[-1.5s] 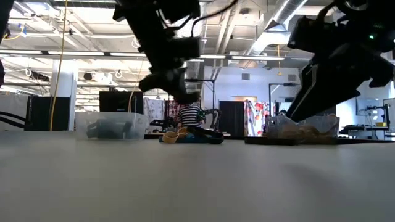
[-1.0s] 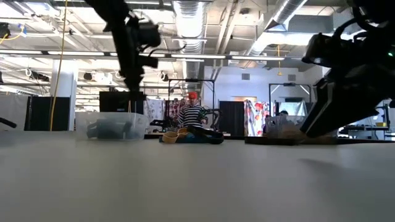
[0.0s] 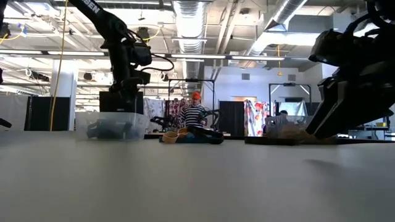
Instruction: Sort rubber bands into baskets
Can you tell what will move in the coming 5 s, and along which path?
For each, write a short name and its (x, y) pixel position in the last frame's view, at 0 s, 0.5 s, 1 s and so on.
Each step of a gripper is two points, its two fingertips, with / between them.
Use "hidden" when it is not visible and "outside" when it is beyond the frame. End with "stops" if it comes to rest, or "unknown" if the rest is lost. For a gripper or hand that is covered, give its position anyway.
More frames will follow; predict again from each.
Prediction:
black rubber band: hidden hidden hidden hidden hidden hidden hidden (349, 105) (333, 103) (314, 99) (283, 97)
robot's left gripper: (128, 113)/(132, 113) (157, 107)/(158, 105) (198, 84)/(198, 80) (237, 111)/(235, 111) (244, 143)/(244, 145) (252, 136)/(252, 137) (257, 131)/(257, 132) (297, 78)/(297, 74) (293, 78)/(297, 78) (286, 86)/(288, 86) (287, 85)/(287, 85)
robot's right gripper: (315, 138)/(308, 133) (368, 146)/(342, 142) outside outside outside outside outside (376, 109)/(375, 109) (292, 94)/(292, 94) (285, 92)/(285, 92) (289, 94)/(283, 93)

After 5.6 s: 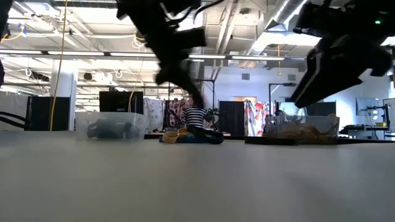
black rubber band: (198, 101) (127, 100) (98, 110) (86, 122) (83, 128) stops
black rubber band: hidden hidden hidden hidden hidden hidden hidden hidden hidden (370, 121) (322, 110)
robot's left gripper: (198, 95)/(198, 95) (125, 87)/(125, 87) (100, 98)/(100, 98) (93, 109)/(94, 111) (114, 104)/(118, 103) (162, 86)/(162, 82) (197, 43)/(194, 37) (213, 95)/(211, 93) (224, 100)/(222, 99) (232, 91)/(230, 89) (238, 72)/(240, 75)
robot's right gripper: (295, 106)/(291, 101) (299, 106)/(293, 100) (297, 104)/(292, 99) (297, 104)/(292, 99) (302, 106)/(296, 100) outside outside outside outside outside (304, 106)/(304, 106)

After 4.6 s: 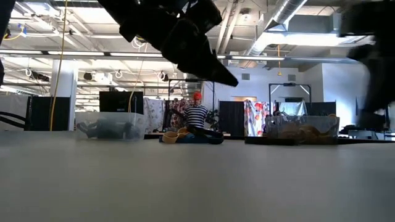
black rubber band: (370, 121) (304, 106) (249, 89) (239, 74) (235, 69) (235, 70) (201, 94) (133, 99) (113, 112) (112, 118) (111, 123)
robot's left gripper: (237, 84)/(236, 82) (237, 71)/(239, 75) (235, 72)/(237, 75) (230, 62)/(236, 69) (230, 63)/(234, 68) (231, 67)/(231, 67) (200, 92)/(200, 92) (134, 96)/(134, 96) (105, 105)/(105, 105) (102, 107)/(106, 109) (122, 107)/(126, 106)
robot's right gripper: (366, 115)/(366, 115) (288, 104)/(288, 104) (251, 89)/(251, 89) (241, 70)/(241, 70) (238, 68)/(238, 68) (237, 68)/(238, 69) (247, 79)/(252, 80) (270, 104)/(273, 101) (272, 106)/(274, 103) (277, 103)/(278, 100) (301, 112)/(298, 107)

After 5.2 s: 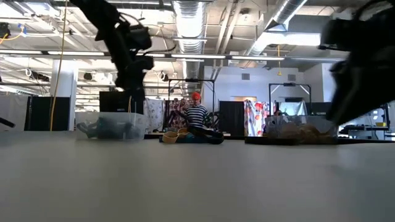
black rubber band: hidden hidden hidden hidden hidden hidden (327, 87) (299, 78) (287, 74) (284, 74) (264, 79)
robot's left gripper: (140, 103)/(144, 101) (190, 80)/(191, 76) (222, 129)/(221, 129) (233, 129)/(233, 129) (233, 129)/(233, 129) (243, 119)/(244, 117) (271, 79)/(269, 81) (271, 70)/(270, 80) (273, 65)/(272, 74) (275, 62)/(274, 69) (274, 66)/(274, 66)
robot's right gripper: (335, 124)/(325, 118) outside outside outside outside outside (332, 101)/(331, 101) (285, 79)/(284, 80) (271, 77)/(271, 78) (272, 75)/(272, 77) (273, 74)/(272, 76)

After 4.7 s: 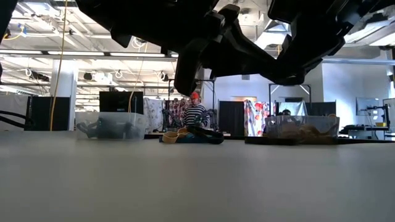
black rubber band: (284, 74) (246, 84) (207, 94) (153, 89) (112, 97) (98, 111) (92, 124) stops
robot's left gripper: (274, 66)/(274, 69) (273, 69)/(273, 69) (226, 99)/(226, 99) (156, 87)/(156, 87) (113, 93)/(113, 93) (100, 113)/(100, 113) (104, 105)/(107, 108) (140, 95)/(142, 95) (191, 66)/(190, 64) (223, 121)/(221, 122) (272, 61)/(275, 52)
robot's right gripper: (273, 75)/(272, 77) (271, 75)/(269, 79) (277, 91)/(270, 96) (280, 104)/(275, 103) (280, 106)/(276, 105) (277, 103)/(273, 103) (278, 103)/(274, 103) (316, 104)/(298, 108) outside outside outside

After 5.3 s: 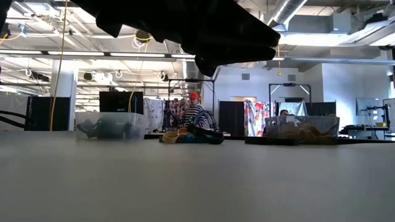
black rubber band: hidden hidden (380, 12) (306, 9) (252, 21) (219, 38) (198, 68) (180, 102) (162, 136) (158, 142) (157, 141)
robot's left gripper: (275, 52)/(279, 40) (273, 50)/(278, 38) (273, 49)/(277, 42) (278, 50)/(279, 43) (267, 73)/(267, 72) (206, 98)/(206, 100) (163, 97)/(163, 96) (153, 111)/(153, 111) (159, 106)/(158, 105) (167, 138)/(165, 142) (165, 145)/(164, 145)
robot's right gripper: outside outside outside outside (241, 19)/(240, 19) (212, 41)/(211, 40) (185, 45)/(185, 45) (163, 76)/(163, 78) (173, 73)/(171, 80) (183, 88)/(180, 93) (187, 92)/(184, 97)

